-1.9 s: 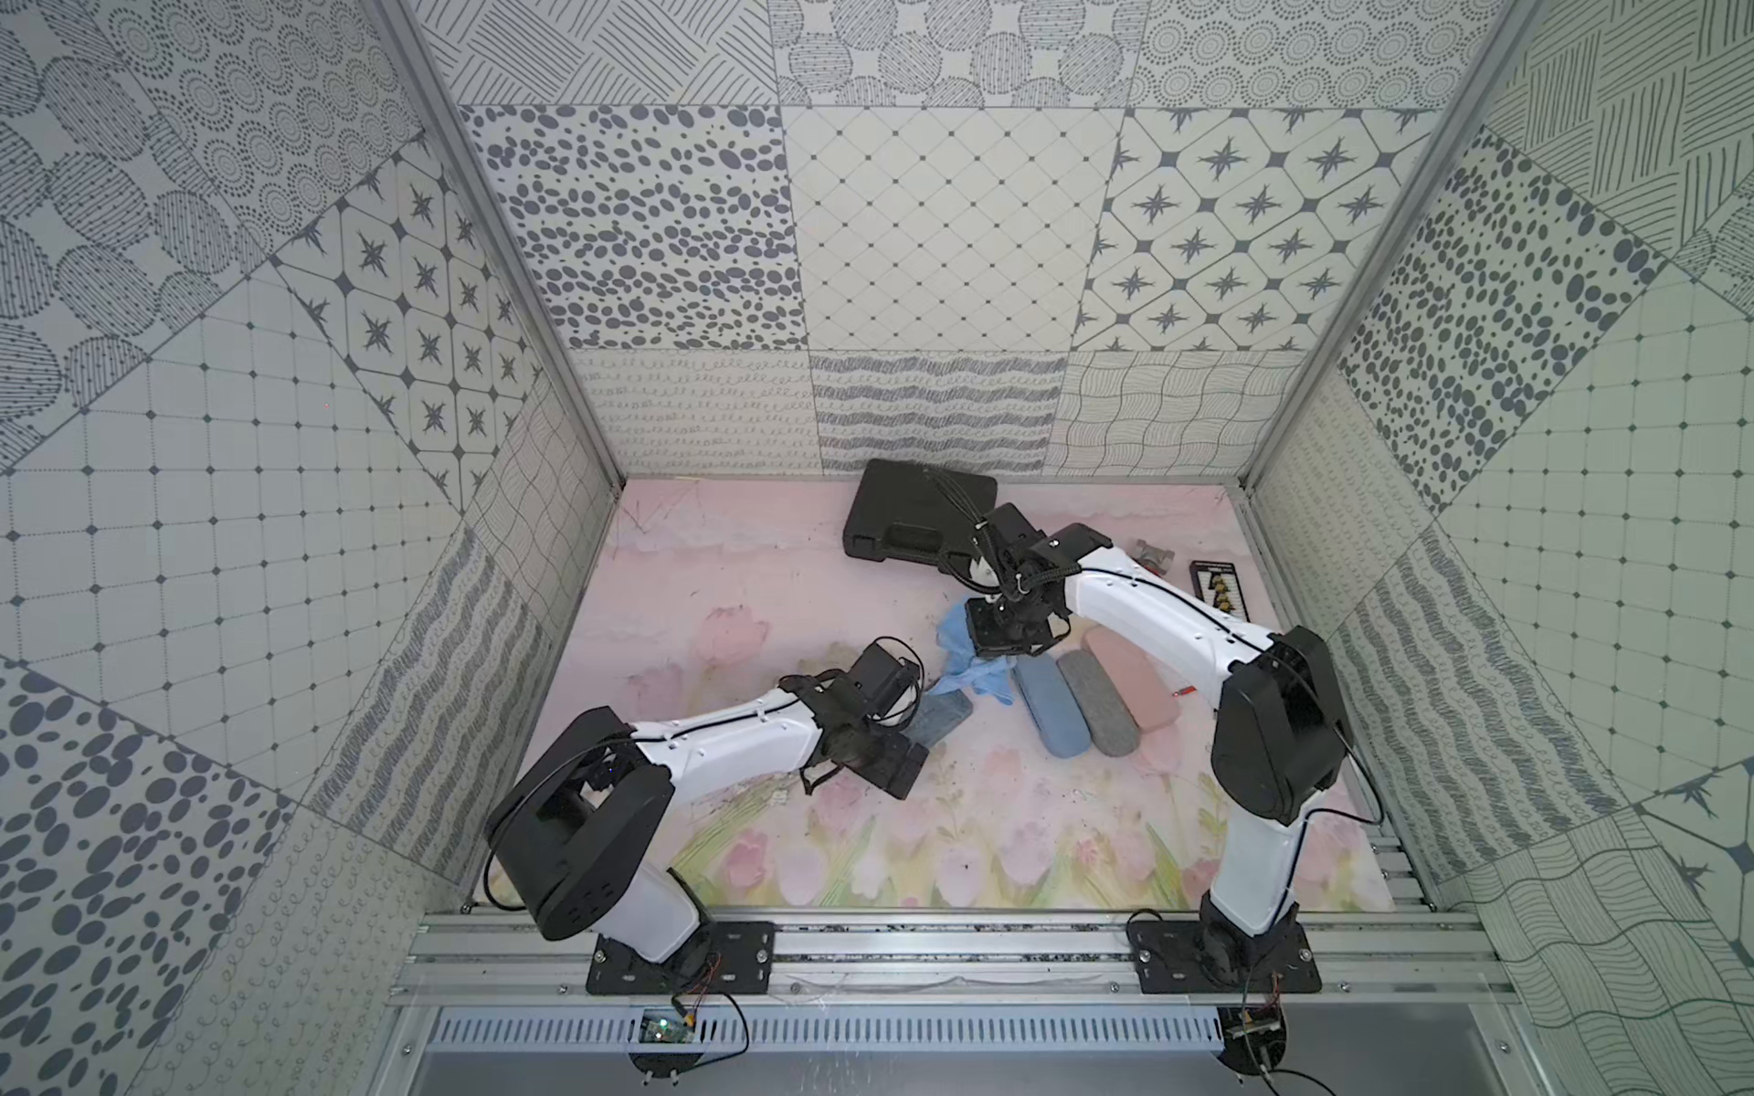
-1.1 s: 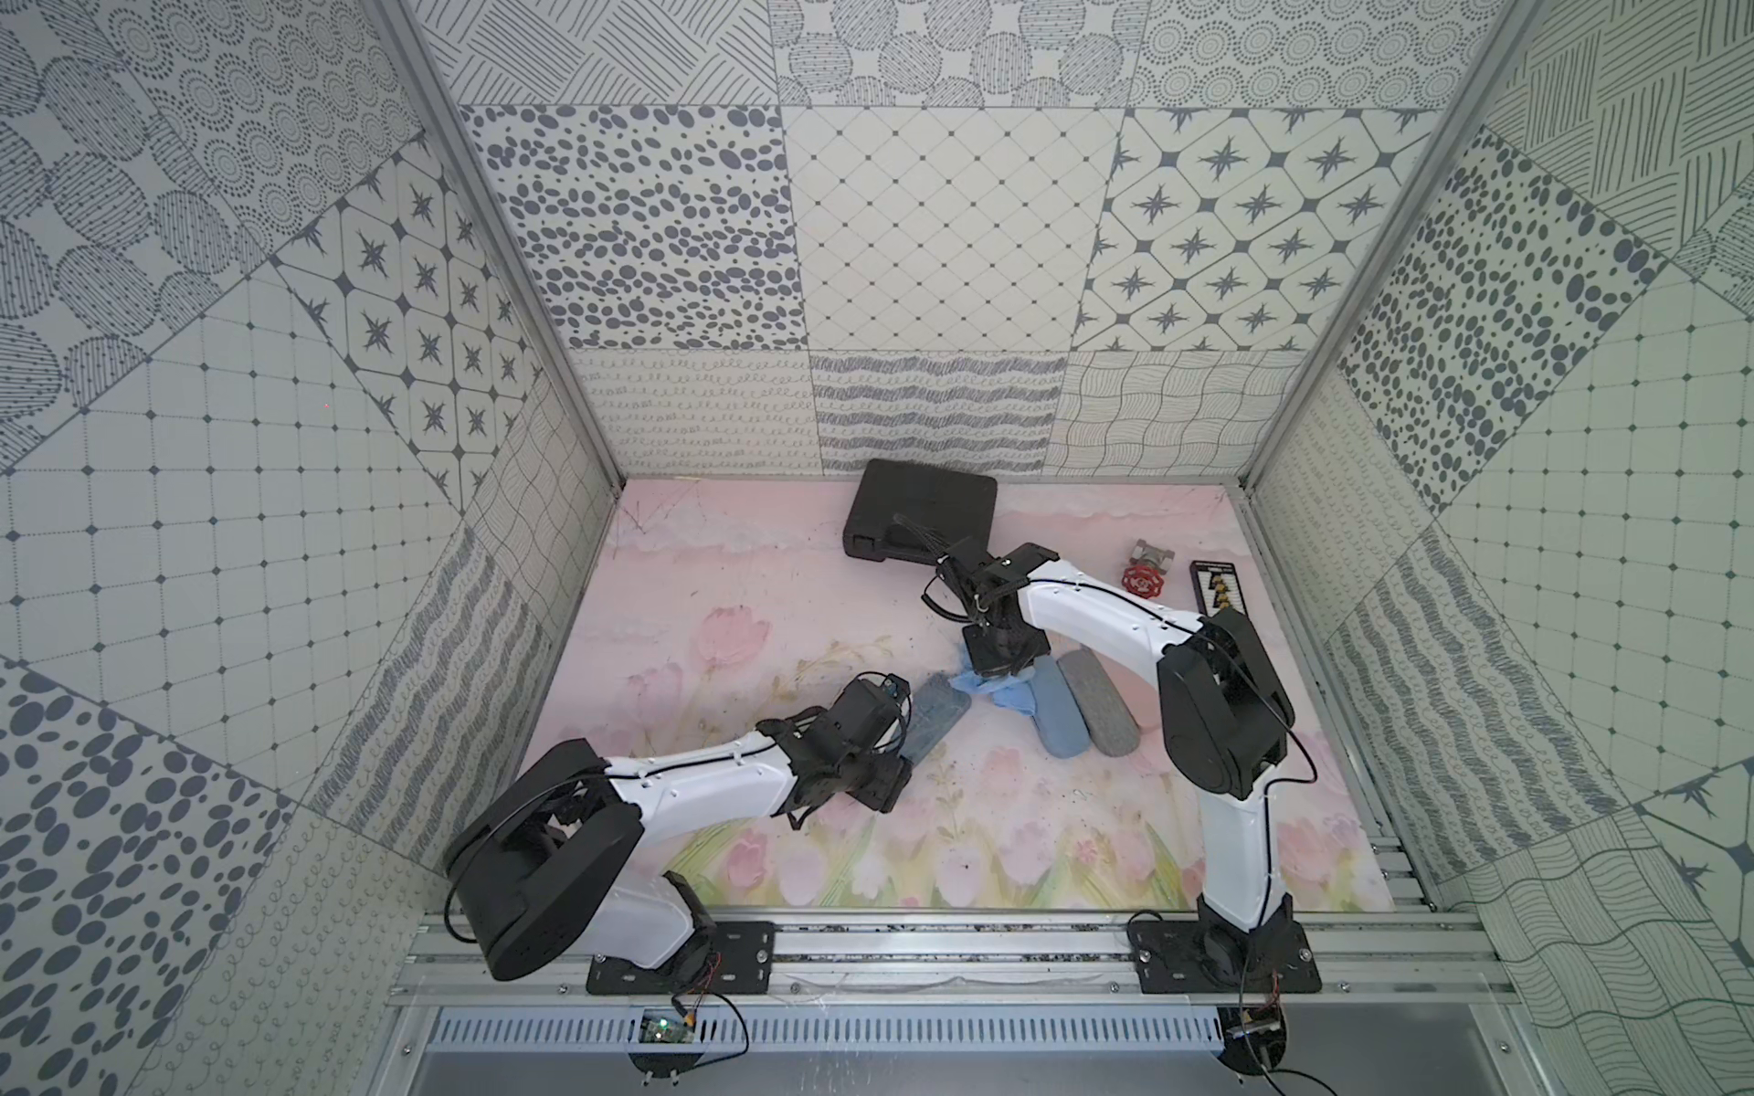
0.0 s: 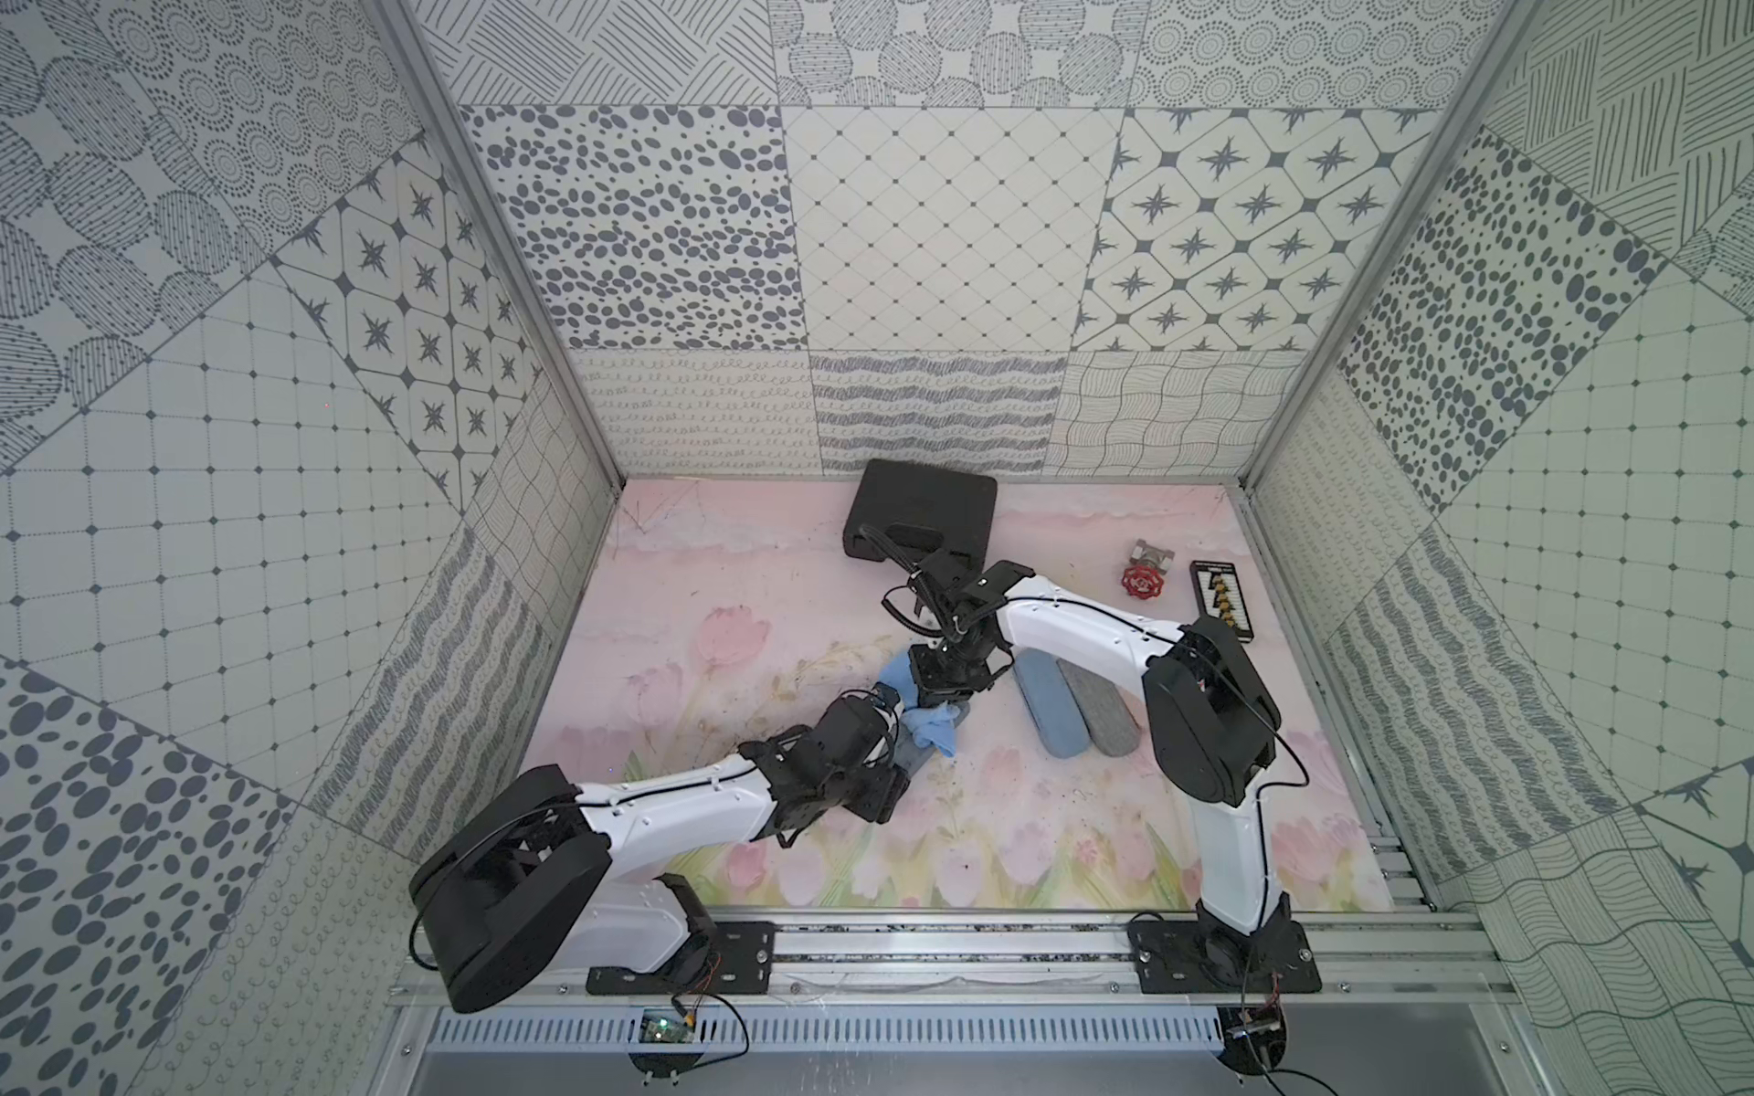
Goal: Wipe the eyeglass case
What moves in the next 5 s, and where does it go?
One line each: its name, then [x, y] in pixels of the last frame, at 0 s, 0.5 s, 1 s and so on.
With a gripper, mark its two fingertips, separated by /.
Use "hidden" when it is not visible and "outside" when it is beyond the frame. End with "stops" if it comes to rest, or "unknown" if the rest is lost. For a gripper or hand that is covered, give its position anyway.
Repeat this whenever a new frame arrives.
blue cloth: [924, 707] [927, 647] [872, 695] [953, 663] [963, 687] [967, 709] [944, 739] [926, 655] [913, 692] [935, 683] [959, 659]
robot's right gripper: [924, 703]/[932, 703] [904, 641]/[912, 638] [883, 715]/[890, 712] [969, 672]/[976, 669] [967, 702]/[974, 700] [958, 715]/[966, 715] [920, 752]/[928, 752] [924, 641]/[932, 642] [951, 671]/[959, 669] [916, 697]/[923, 694] [1004, 640]/[1012, 640]

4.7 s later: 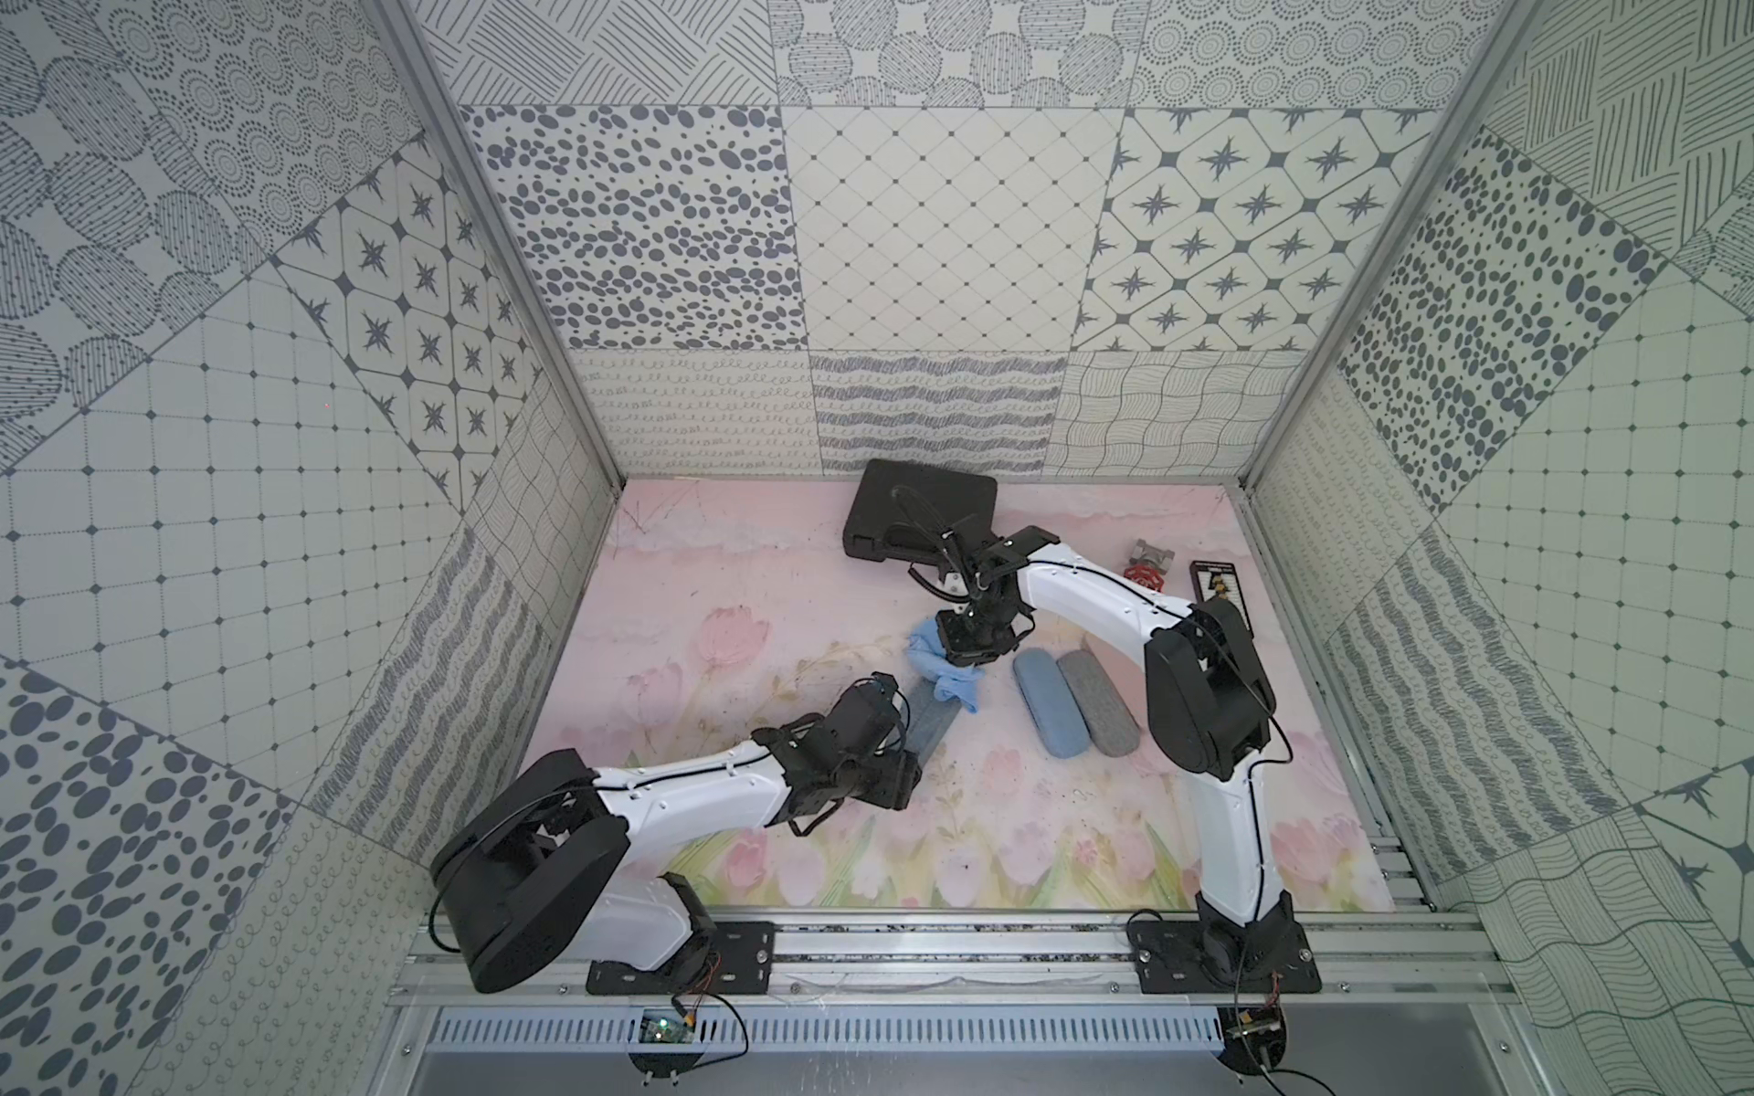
blue cloth: [946, 663] [968, 657] [971, 660] [993, 657] [982, 688] [958, 741] [956, 727] [967, 657] [960, 683] [1017, 658] [1063, 633]
dark blue-grey eyeglass case: [924, 726] [935, 723] [941, 721] [936, 723] [931, 717] [922, 710] [913, 705] [914, 700] [919, 694] [923, 686] [935, 688]
robot's left gripper: [874, 764]/[917, 776] [882, 761]/[920, 757] [908, 774]/[938, 762] [907, 791]/[935, 776] [901, 777]/[928, 762] [908, 769]/[933, 751] [896, 762]/[920, 742] [901, 763]/[926, 744] [906, 755]/[930, 735] [889, 726]/[917, 707] [917, 754]/[959, 741]
robot's right gripper: [950, 667]/[958, 667] [1014, 654]/[1022, 653] [981, 658]/[989, 658] [988, 668]/[996, 669] [997, 688]/[1005, 689] [922, 750]/[929, 750] [944, 726]/[949, 729] [972, 670]/[980, 672] [922, 714]/[929, 716] [941, 724]/[946, 727] [1069, 635]/[1075, 640]

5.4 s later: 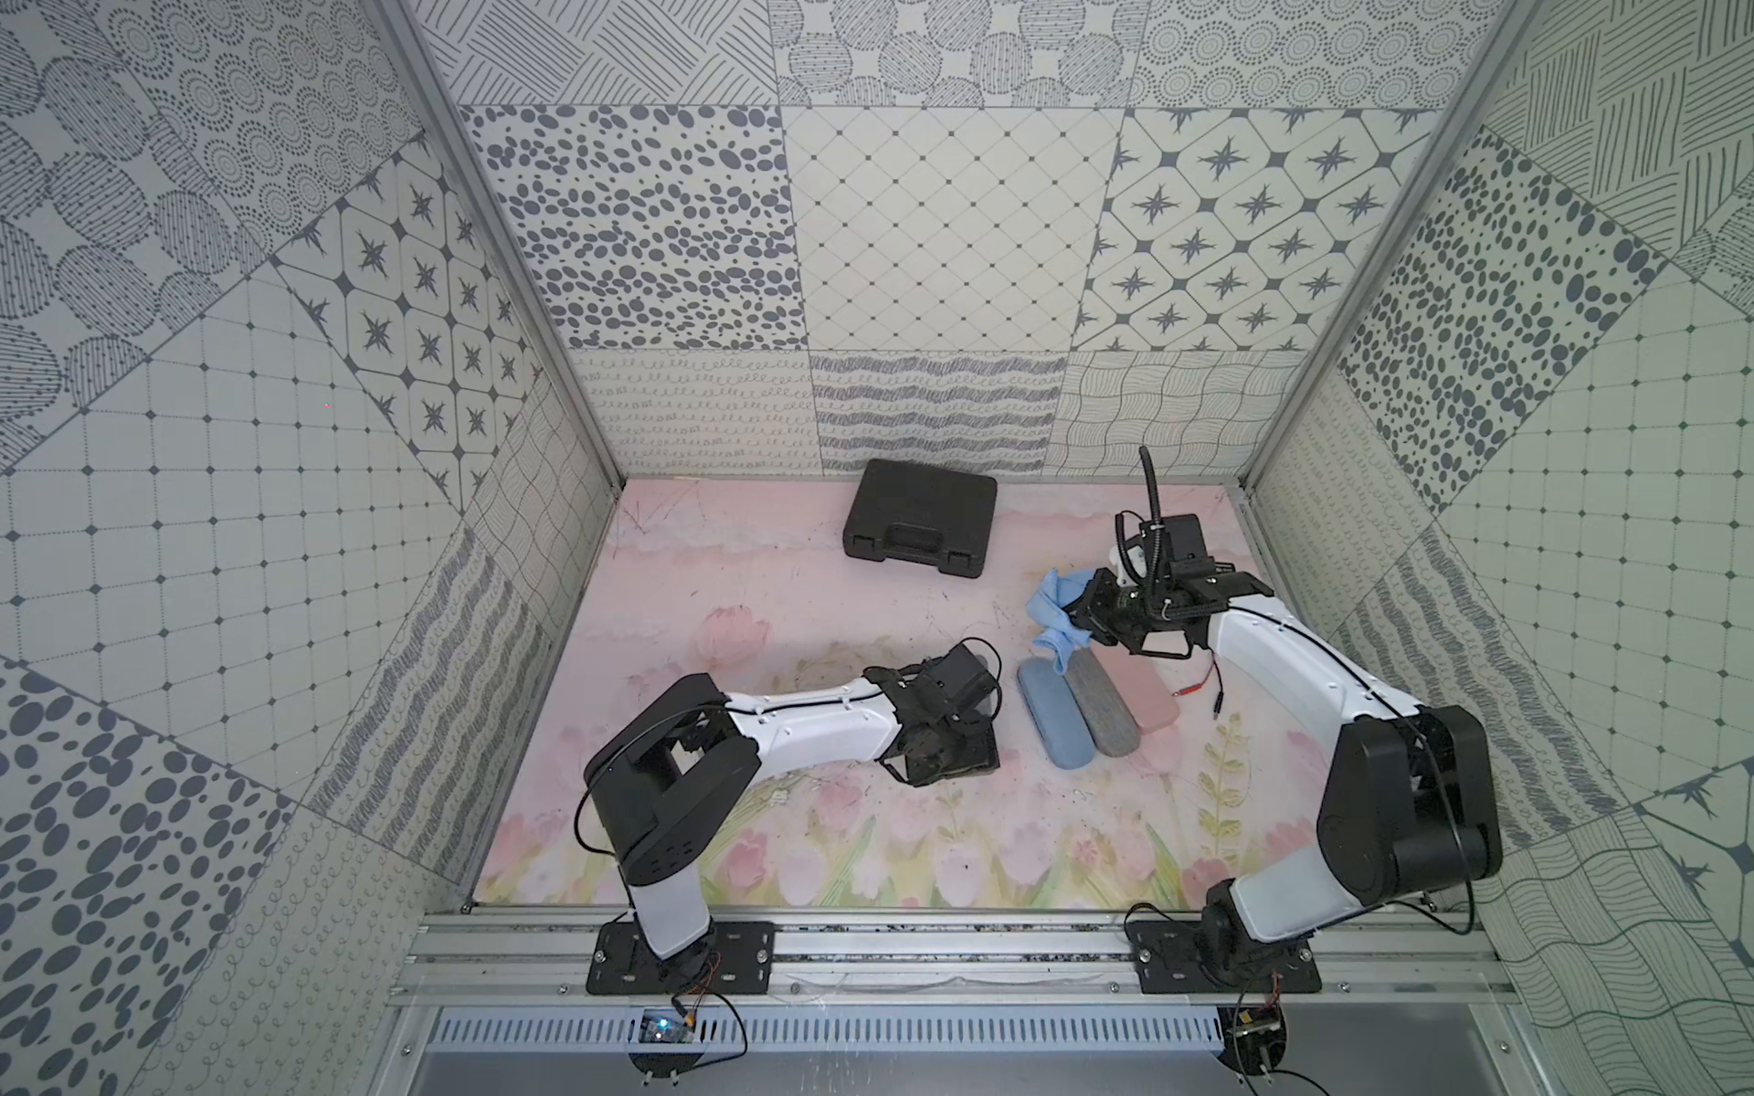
blue cloth: [1061, 614] [1055, 614] [1032, 609] [969, 602] [926, 597] [897, 609] [861, 629] [825, 650] [814, 660] stops
robot's left gripper: [950, 772]/[996, 761] [954, 769]/[1003, 758] [931, 737]/[994, 729] [892, 672]/[943, 658] [924, 645]/[955, 637] [893, 643]/[895, 643] [824, 706]/[847, 689] [794, 719]/[822, 700] [768, 664]/[800, 647] [750, 637]/[796, 632] [713, 647]/[767, 645]
robot's right gripper: [1060, 614]/[1066, 619] [1052, 615]/[1057, 620] [1040, 615]/[1047, 620] [956, 603]/[963, 606] [920, 612]/[926, 616] [916, 574]/[942, 592] [903, 622]/[907, 623] [809, 670]/[811, 671] [808, 630]/[823, 633] [946, 618]/[1006, 589] [1136, 600]/[1208, 611]

